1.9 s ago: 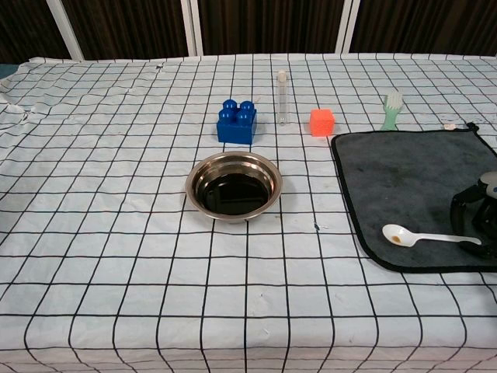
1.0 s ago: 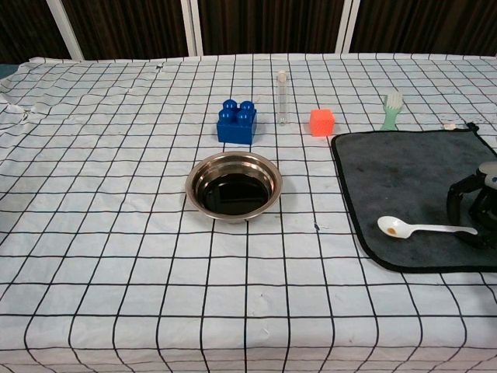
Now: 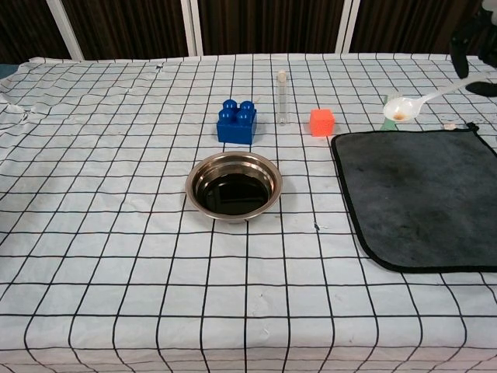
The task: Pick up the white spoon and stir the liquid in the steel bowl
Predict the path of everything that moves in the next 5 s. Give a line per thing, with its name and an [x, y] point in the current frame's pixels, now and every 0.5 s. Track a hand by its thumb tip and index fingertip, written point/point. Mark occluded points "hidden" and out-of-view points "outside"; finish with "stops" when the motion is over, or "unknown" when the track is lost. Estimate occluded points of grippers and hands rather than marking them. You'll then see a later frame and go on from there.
white plastic spoon: [426, 99] [345, 63] [301, 85] [287, 110] [266, 135] [252, 155] [237, 166] [230, 170] [237, 162] [250, 156] [260, 162]
five-fingered robot hand: [469, 87]/[463, 74] [383, 39]/[375, 26] [336, 51]/[326, 40] [320, 75]/[311, 64] [297, 105]/[289, 94] [280, 127]/[272, 119] [263, 141]/[255, 132] [254, 147]/[245, 139] [260, 140]/[252, 132] [274, 135]/[266, 126] [284, 140]/[275, 132]

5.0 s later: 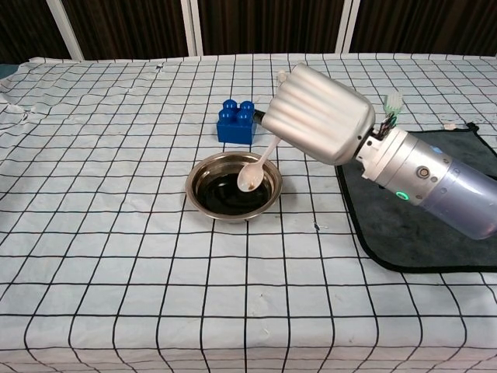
white plastic spoon: [260, 162] [268, 173] [265, 184] [243, 188] [229, 182] [232, 172] [247, 164] [263, 172] [261, 186] [240, 188] [229, 179]
five-fingered robot hand: [284, 141]/[276, 132] [294, 150]/[285, 142] [292, 162]/[283, 152] [270, 165]/[260, 156] [254, 160]/[245, 151] [256, 152]/[247, 144] [273, 146]/[264, 138] [292, 152]/[282, 143] [290, 165]/[280, 155] [267, 169]/[258, 159] [255, 161]/[245, 152]

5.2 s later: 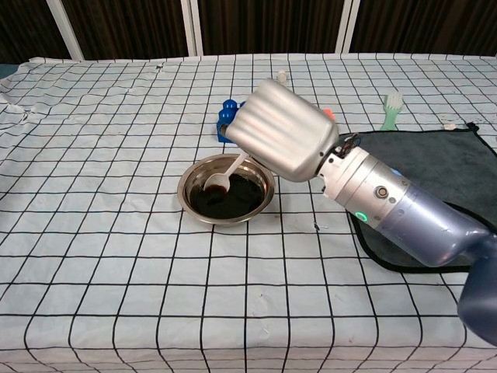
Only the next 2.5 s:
white plastic spoon: [228, 173] [244, 168] [249, 179] [246, 190] [242, 193] [239, 191]
five-fingered robot hand: [252, 155]/[243, 147] [271, 152]/[262, 142] [278, 162]/[269, 151] [277, 169]/[265, 157] [330, 143]/[311, 109] [429, 93]/[399, 19]

